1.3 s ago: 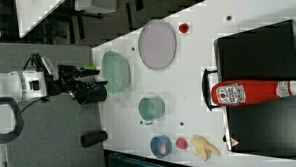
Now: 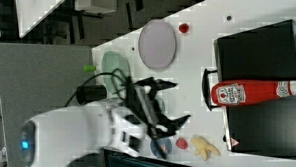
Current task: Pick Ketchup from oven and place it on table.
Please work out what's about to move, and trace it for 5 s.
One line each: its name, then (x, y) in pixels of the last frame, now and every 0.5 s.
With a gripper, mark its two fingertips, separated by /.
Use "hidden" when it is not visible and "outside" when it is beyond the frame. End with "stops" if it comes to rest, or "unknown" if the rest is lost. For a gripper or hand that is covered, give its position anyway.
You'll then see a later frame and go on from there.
red ketchup bottle: (253, 92) (253, 92) (250, 91) (245, 90) (184, 76) (134, 68) (156, 79) (172, 82) (188, 85) stops
black robot gripper: (178, 84)/(191, 116) (215, 79)/(225, 112) (228, 78)/(235, 109) (223, 81)/(228, 108) (170, 74)/(177, 93) (128, 72)/(138, 84) (147, 81)/(156, 92) (156, 81)/(166, 94) (166, 81)/(175, 96) (115, 73)/(126, 93) (98, 74)/(109, 96)

